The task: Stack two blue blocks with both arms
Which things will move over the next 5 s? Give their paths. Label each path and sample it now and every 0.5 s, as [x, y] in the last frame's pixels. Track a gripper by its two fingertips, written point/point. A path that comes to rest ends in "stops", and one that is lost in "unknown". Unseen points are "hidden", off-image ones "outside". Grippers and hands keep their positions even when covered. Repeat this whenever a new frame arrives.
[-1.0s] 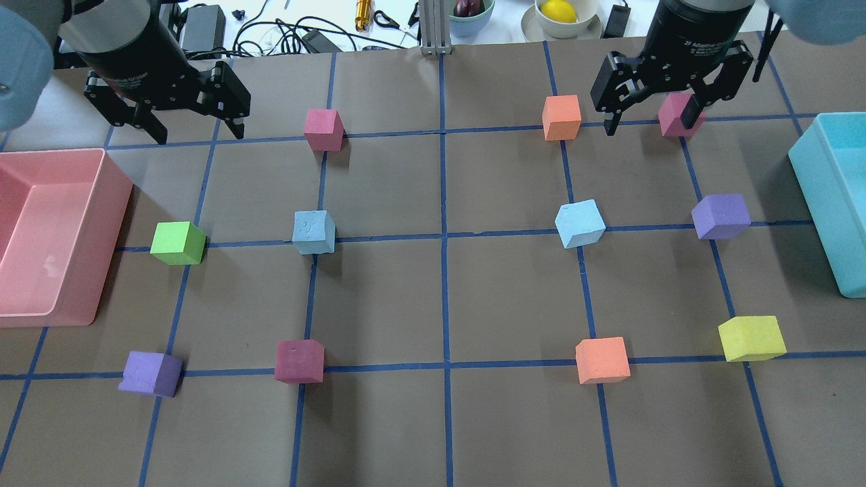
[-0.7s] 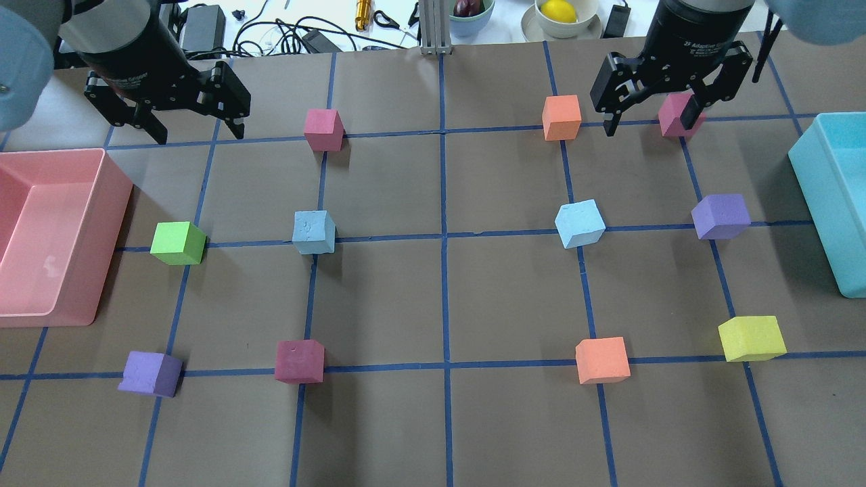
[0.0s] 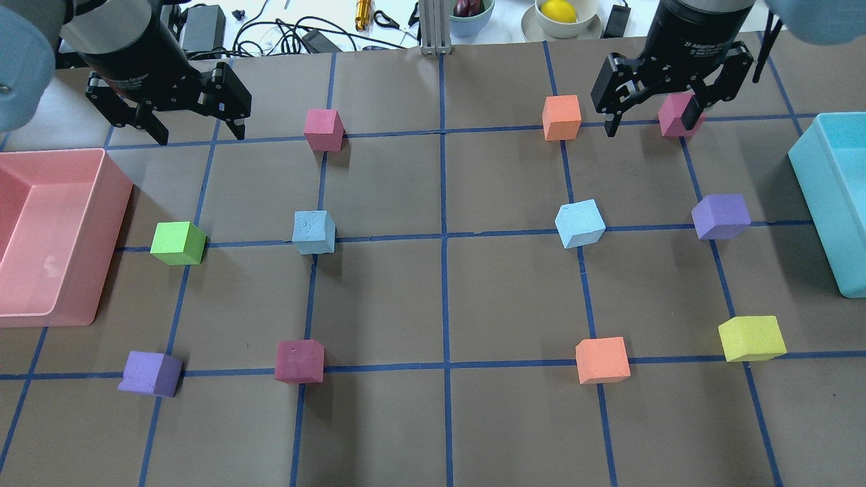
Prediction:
light blue block: [314, 231] [314, 231] [314, 231] [314, 231] [314, 231] [314, 231] [314, 231] [314, 231] [314, 230] [316, 224] [324, 210]
light blue block: [579, 223] [579, 223] [579, 223] [579, 223] [579, 223] [580, 221] [553, 200] [492, 192] [444, 188] [441, 199] [440, 204]
robot's left gripper: [170, 140]/[240, 135] [176, 147]/[245, 142] [216, 163]/[279, 160] [255, 203]/[308, 202] [279, 225]/[327, 223] [294, 234]/[339, 231] [296, 239]/[341, 236] [296, 236]/[341, 233] [301, 234]/[337, 232] [306, 228]/[333, 226] [306, 208]/[333, 206]
robot's right gripper: [611, 132]/[682, 126] [607, 135]/[675, 129] [582, 163]/[639, 158] [567, 212]/[616, 208] [562, 229]/[610, 225] [567, 228]/[601, 225] [536, 197]/[567, 195] [462, 179]/[490, 179] [429, 189]/[456, 192] [427, 202]/[453, 206] [429, 207]/[456, 211]

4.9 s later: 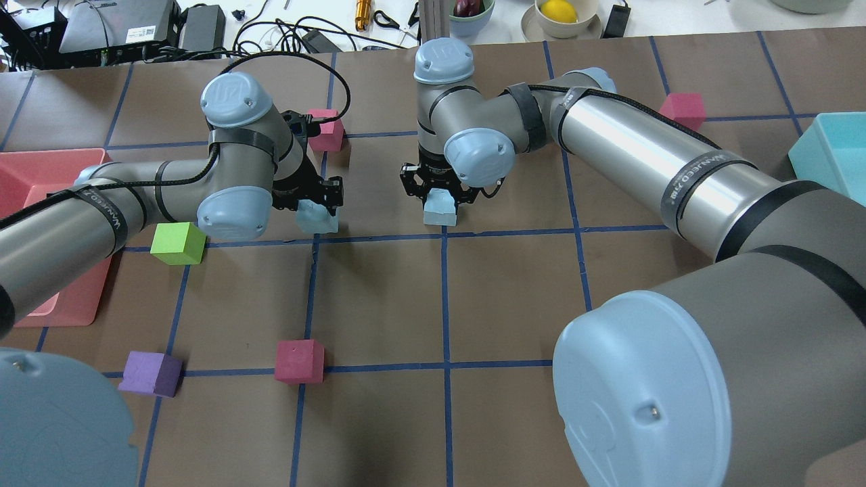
light blue block: [318, 214] [338, 199] [358, 185] [379, 174] [405, 180] [430, 185] [438, 188] stops
robot's left gripper: [306, 214]/[333, 212] [309, 195]/[334, 194] [322, 183]/[349, 181] [372, 172]/[399, 168] [412, 182]/[438, 178] [425, 184]/[451, 181] [426, 189]/[452, 186] [419, 190]/[459, 185] [401, 162]/[452, 156] [289, 136]/[349, 138] [203, 137]/[269, 142]
robot's right gripper: [429, 207]/[456, 211] [421, 201]/[465, 207] [445, 168]/[493, 176] [512, 133]/[569, 139] [558, 144]/[620, 148] [571, 143]/[636, 147] [582, 169]/[650, 170] [584, 161]/[652, 161] stops

